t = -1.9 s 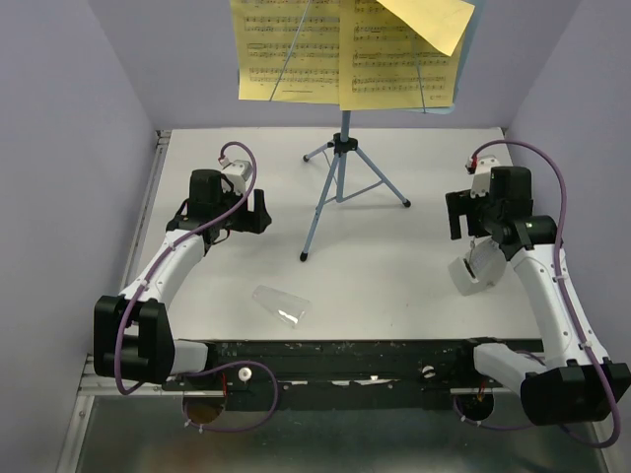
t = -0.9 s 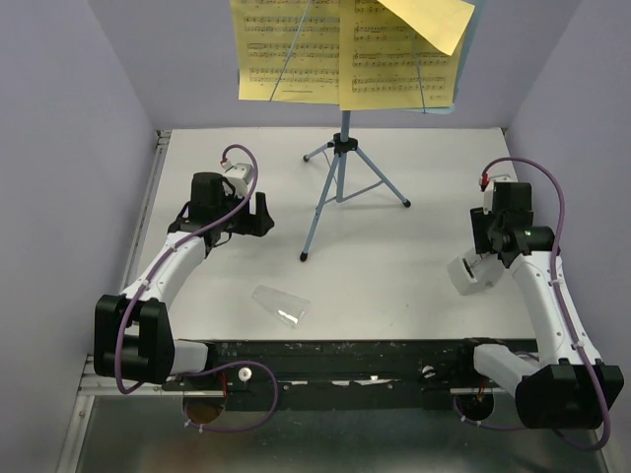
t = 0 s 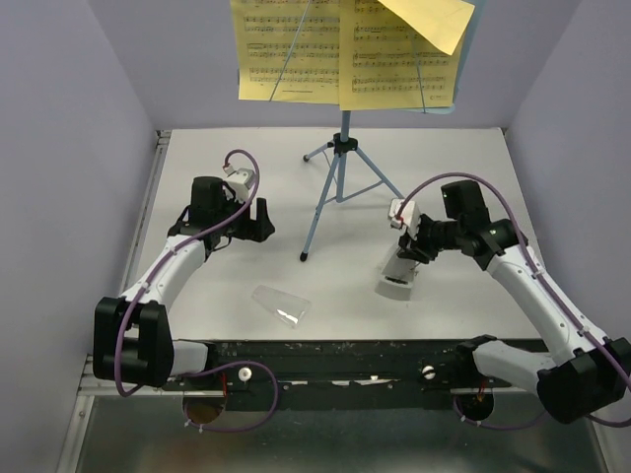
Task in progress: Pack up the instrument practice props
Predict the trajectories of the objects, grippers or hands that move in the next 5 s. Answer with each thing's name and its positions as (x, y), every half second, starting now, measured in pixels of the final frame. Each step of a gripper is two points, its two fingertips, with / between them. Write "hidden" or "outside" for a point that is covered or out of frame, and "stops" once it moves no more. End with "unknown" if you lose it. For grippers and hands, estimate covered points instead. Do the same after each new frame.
white metronome: (398, 271) (386, 272) (384, 272) (384, 272) (379, 270) (362, 267) (357, 266) (358, 265) stops
robot's left gripper: (251, 222)/(275, 229) (251, 224)/(274, 232) (251, 226)/(274, 234) (253, 230)/(276, 239) (253, 229)/(276, 238) (271, 222)/(288, 242) (331, 213)/(332, 244) (370, 217)/(361, 245) (364, 236)/(357, 256) (367, 235)/(363, 252) (366, 234)/(362, 251)
robot's right gripper: (399, 252)/(402, 239) (377, 249)/(386, 216) (378, 239)/(405, 224) (377, 248)/(403, 238) (380, 253)/(397, 242) (359, 254)/(363, 236) (382, 256)/(392, 223) (391, 264)/(403, 242) (390, 273)/(397, 255) (385, 266)/(390, 249) (381, 260)/(386, 246)

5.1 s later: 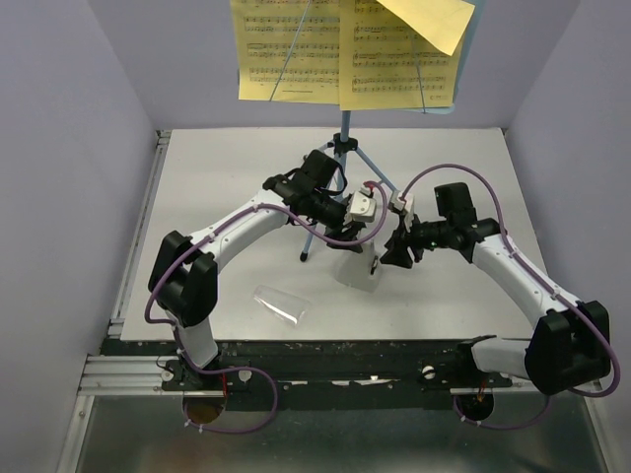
white metronome: (360, 261) (359, 259) (359, 259) (359, 258) (358, 254) (357, 252) (360, 248) stops
robot's left gripper: (366, 234)/(362, 251) (364, 232)/(361, 249) (364, 231)/(361, 248) (364, 231)/(362, 248) (364, 228)/(361, 246) (362, 226)/(361, 244) (364, 219)/(365, 237) (353, 203)/(360, 236) (301, 214)/(309, 248) (280, 271)/(276, 301) (283, 288)/(272, 312)
robot's right gripper: (380, 260)/(385, 246) (379, 260)/(383, 243) (377, 250)/(380, 241) (376, 245)/(377, 241) (371, 242)/(372, 238) (368, 242)/(369, 238) (368, 251)/(373, 233) (374, 249)/(385, 225) (386, 242)/(401, 215) (395, 237)/(413, 210) (395, 237)/(413, 210)

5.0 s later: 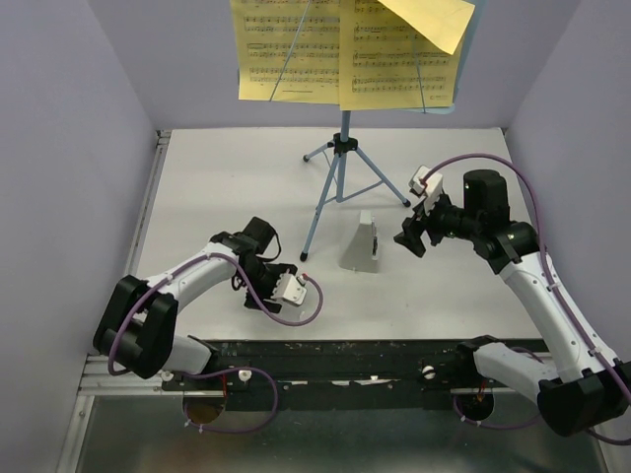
clear plastic metronome cover: (282, 305) (304, 298) (314, 293) (317, 292) (317, 292) (317, 292) (317, 292) (317, 293) (317, 294) (311, 245) (317, 200)
robot's left gripper: (283, 288)/(273, 312) (305, 287)/(296, 304) (308, 268)/(302, 294) (255, 245)/(279, 264) (210, 261)/(238, 252) (209, 261)/(238, 252) (209, 261)/(238, 253) (211, 263)/(239, 254) (212, 264)/(240, 254) (223, 245)/(251, 248) (267, 229)/(285, 257)
robot's right gripper: (395, 237)/(413, 211) (396, 241)/(414, 214) (371, 236)/(384, 203) (309, 257)/(314, 224) (295, 289)/(305, 265) (302, 292)/(315, 272) (302, 294)/(315, 274) (302, 298)/(316, 278) (304, 297)/(313, 283) (305, 255)/(312, 235) (307, 206)/(318, 187)

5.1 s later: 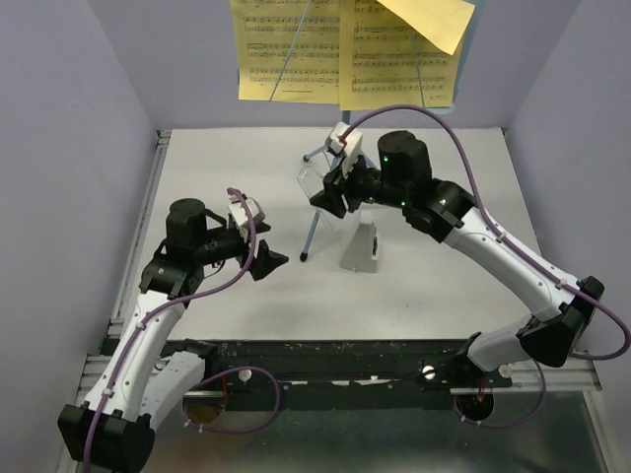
clear plastic metronome cover: (318, 194) (306, 173) (310, 172) (313, 174) (313, 176) (314, 176) (316, 173) (322, 172) (343, 169) (396, 186) (404, 199)
robot's left gripper: (272, 228)/(289, 257) (304, 193)/(321, 223) (292, 175)/(316, 204) (285, 172)/(311, 199) (299, 185)/(319, 215) (298, 179)/(320, 206) (292, 176)/(316, 202) (287, 174)/(312, 199) (296, 190)/(315, 221) (340, 189)/(341, 223) (370, 211)/(366, 237)
robot's right gripper: (311, 199)/(323, 180) (298, 176)/(311, 159) (303, 176)/(317, 159) (308, 178)/(321, 160) (308, 179)/(321, 162) (306, 180)/(319, 163) (306, 178)/(319, 161) (309, 178)/(322, 161) (338, 166)/(351, 152) (388, 196)/(399, 179) (410, 205)/(422, 188)

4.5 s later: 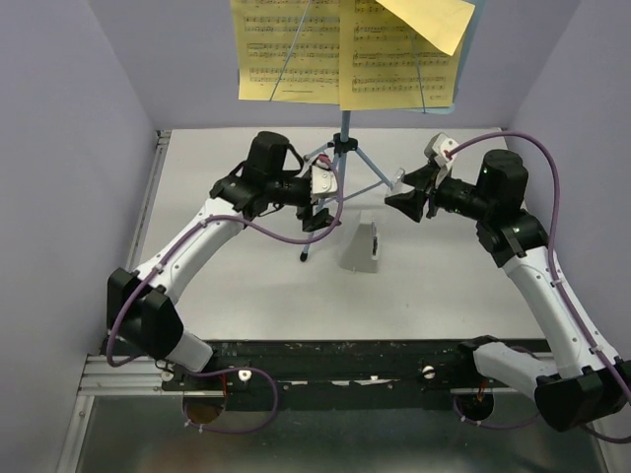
white metronome: (361, 244) (361, 244) (359, 246) (343, 258) (338, 263) stops
clear plastic metronome cover: (396, 186) (404, 199) (409, 215) (392, 248) (360, 255) (358, 255) (357, 254) (352, 253) stops
robot's left gripper: (341, 189)/(342, 223) (370, 211)/(366, 237) (369, 215)/(367, 227) (349, 231)/(347, 243) (345, 235)/(343, 248) stops
robot's right gripper: (388, 196)/(399, 179) (410, 205)/(422, 188) (403, 225)/(411, 207) (388, 254)/(391, 236) (361, 265)/(361, 245) (359, 262)/(359, 242) (356, 265)/(356, 245) (352, 258)/(353, 239) (352, 261)/(352, 242) stops

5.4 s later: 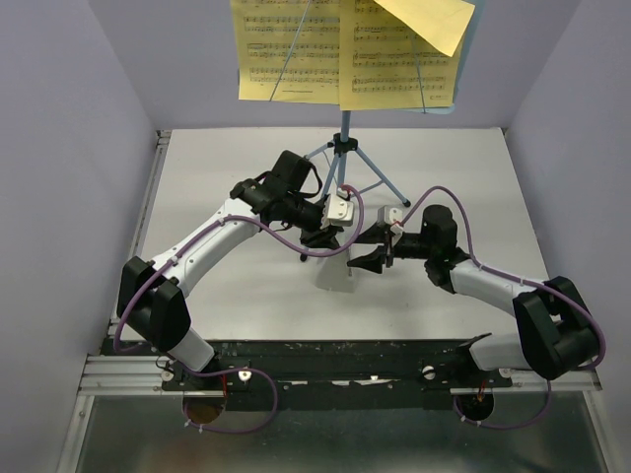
robot's left gripper: (342, 236)/(340, 249) (341, 236)/(339, 249) (339, 234)/(337, 248) (333, 233)/(331, 249) (316, 240)/(313, 270) (323, 240)/(319, 266) (310, 230)/(309, 262) (298, 219)/(309, 248) (300, 204)/(315, 230) (316, 201)/(328, 230) (288, 208)/(301, 239)
robot's right gripper: (348, 261)/(349, 242) (347, 260)/(347, 242) (346, 259)/(347, 241) (343, 257)/(344, 239) (342, 257)/(343, 239) (342, 254)/(342, 237) (346, 262)/(350, 233) (351, 229)/(356, 192) (357, 236)/(358, 200) (344, 239)/(343, 203) (349, 238)/(343, 202)

